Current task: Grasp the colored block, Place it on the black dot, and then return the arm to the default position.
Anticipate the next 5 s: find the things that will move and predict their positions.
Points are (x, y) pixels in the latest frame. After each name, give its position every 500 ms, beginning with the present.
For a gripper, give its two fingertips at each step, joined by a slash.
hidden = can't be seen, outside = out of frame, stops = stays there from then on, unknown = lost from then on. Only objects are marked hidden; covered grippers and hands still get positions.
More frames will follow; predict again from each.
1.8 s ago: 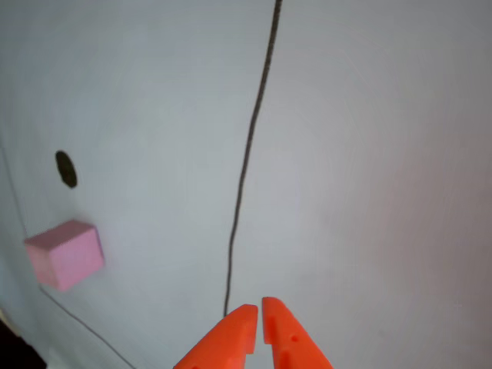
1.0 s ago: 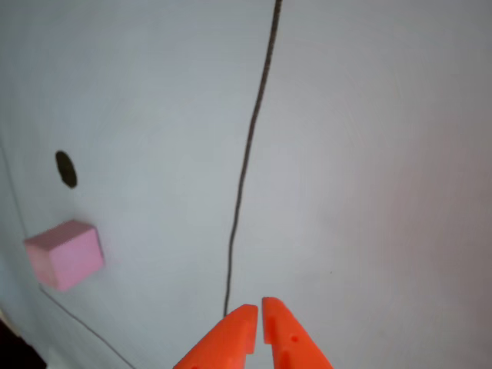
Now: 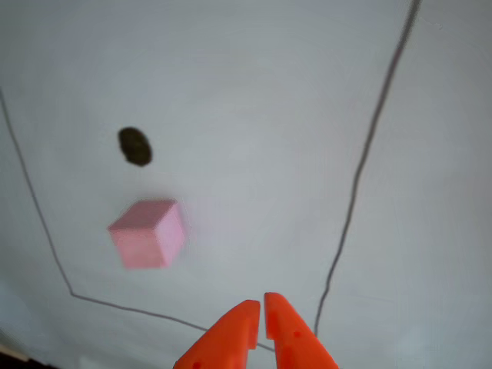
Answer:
pink foam block: (148, 234) (195, 241) (240, 252) (284, 262) (249, 256) (191, 224) (149, 262) (174, 281) (199, 299) (228, 313) (228, 313)
orange gripper: (254, 301)/(271, 294) (254, 302)/(271, 294) (254, 302)/(270, 295) (254, 303)/(270, 295) (82, 304)/(270, 296) (2, 325)/(270, 296) (0, 328)/(270, 296) (58, 318)/(270, 296) (115, 307)/(270, 296) (175, 299)/(270, 296) (176, 299)/(270, 296)

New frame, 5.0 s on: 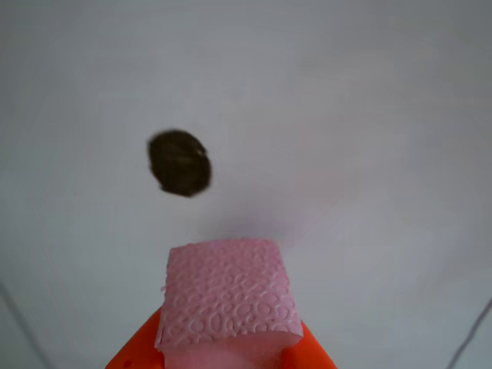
pink foam block: (228, 313) (228, 313) (228, 313) (228, 313) (228, 313) (228, 313) (207, 311) (182, 264) (171, 172) (176, 129) (170, 152)
orange gripper: (176, 299)/(270, 296) (176, 299)/(270, 296) (176, 299)/(270, 296) (176, 299)/(270, 296) (176, 299)/(270, 296) (176, 299)/(270, 296) (123, 301)/(270, 296) (35, 321)/(270, 295) (92, 310)/(270, 295) (213, 299)/(270, 295) (253, 303)/(270, 296)

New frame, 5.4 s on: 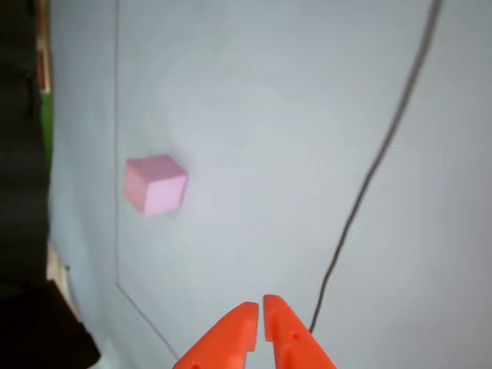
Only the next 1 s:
pink foam block: (155, 184) (129, 167) (108, 152)

